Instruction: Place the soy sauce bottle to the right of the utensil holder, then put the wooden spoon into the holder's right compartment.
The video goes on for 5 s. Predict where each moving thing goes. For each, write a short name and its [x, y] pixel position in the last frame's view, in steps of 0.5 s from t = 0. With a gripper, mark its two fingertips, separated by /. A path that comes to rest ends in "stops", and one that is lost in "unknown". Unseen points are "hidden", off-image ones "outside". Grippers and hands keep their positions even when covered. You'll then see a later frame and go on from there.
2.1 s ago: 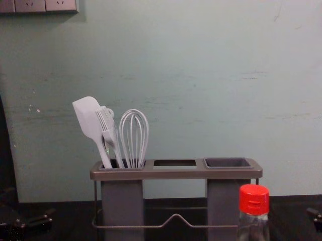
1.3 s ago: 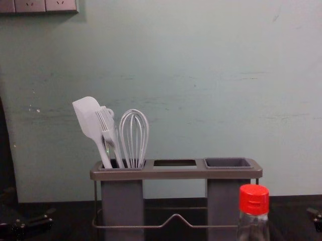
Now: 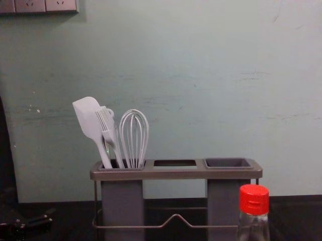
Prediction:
soy sauce bottle with red cap: [254, 217] [254, 217] [254, 217] [254, 217] [254, 217] [254, 217] [255, 217] [258, 216] [261, 214] [293, 207] hidden
robot's right gripper: outside outside outside [303, 213]/outside [262, 225]/[287, 198] [231, 211]/[259, 187] [228, 209]/[256, 185] [233, 203]/[250, 189] [237, 201]/[248, 191] [269, 178]/[280, 170] outside

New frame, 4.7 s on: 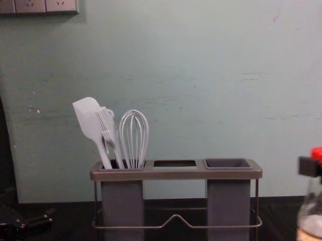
soy sauce bottle with red cap: [313, 203] hidden hidden hidden [296, 200] [294, 201] stops
robot's right gripper: [303, 166]/[313, 158] outside [302, 152]/[314, 146] [285, 158]/[297, 153] [278, 163]/[289, 158] [274, 164]/[285, 159] [273, 163]/[285, 158] [274, 164]/[286, 159] [270, 164]/[288, 157] [265, 167]/[294, 155] [272, 158]/[302, 145]

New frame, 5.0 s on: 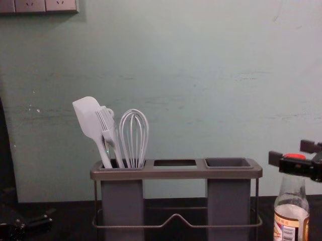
robot's right gripper: [272, 158]/[302, 145] [283, 114]/[315, 99] [254, 109]/[282, 94] [182, 193]/[217, 163] outside outside outside outside outside outside outside

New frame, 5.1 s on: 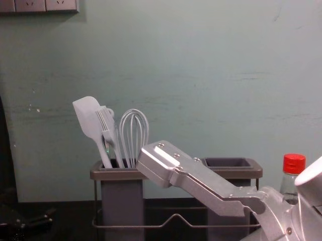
wooden spoon: hidden hidden [166, 217] [199, 174] [216, 129] [209, 104] [203, 88] [201, 97] [200, 110] [205, 129] [211, 136]
robot's right gripper: outside outside [130, 214]/[165, 192] [143, 130]/[175, 114] [164, 70]/[190, 57] [164, 46]/[188, 33] [161, 49]/[185, 37] [161, 60]/[184, 47] [159, 75]/[182, 60] [170, 96]/[192, 80] [184, 103]/[206, 86]

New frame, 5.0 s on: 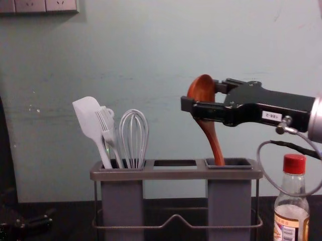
wooden spoon: [211, 136] [218, 141] [221, 151] [219, 158] [217, 160] [211, 163] stops
robot's right gripper: [184, 103]/[206, 86] [200, 110]/[223, 91] [203, 121]/[225, 103] [200, 131]/[222, 113] [200, 131]/[222, 113] [198, 133]/[225, 111] [201, 112]/[228, 91] [241, 65]/[275, 53] [305, 72]/outside outside [317, 200]/outside

